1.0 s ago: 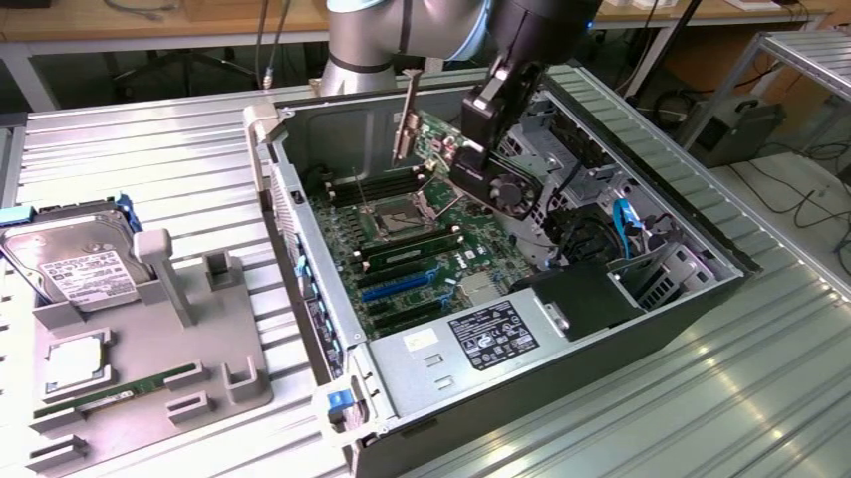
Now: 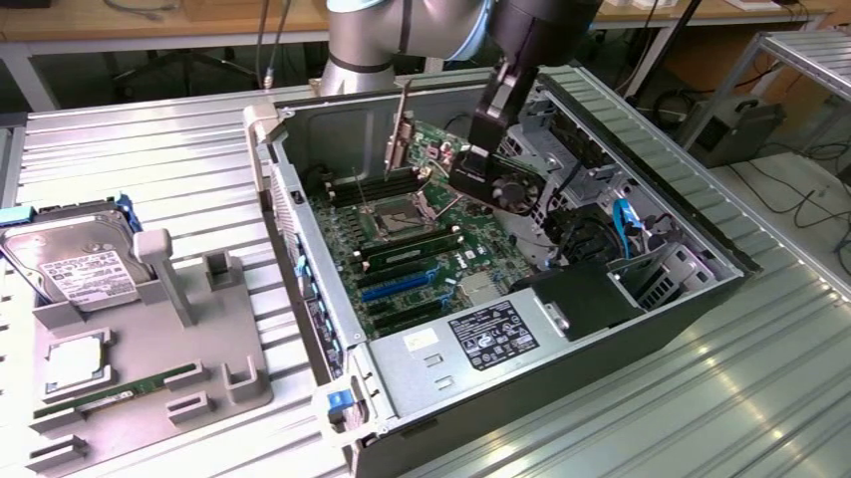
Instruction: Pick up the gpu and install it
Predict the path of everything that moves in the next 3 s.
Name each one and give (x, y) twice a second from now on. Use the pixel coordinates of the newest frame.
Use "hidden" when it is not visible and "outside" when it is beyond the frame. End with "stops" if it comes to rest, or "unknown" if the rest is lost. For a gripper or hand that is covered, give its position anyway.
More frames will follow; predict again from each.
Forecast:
graphics card with black fan: (465, 163) (464, 167) (462, 170) (460, 172) (458, 174) stops

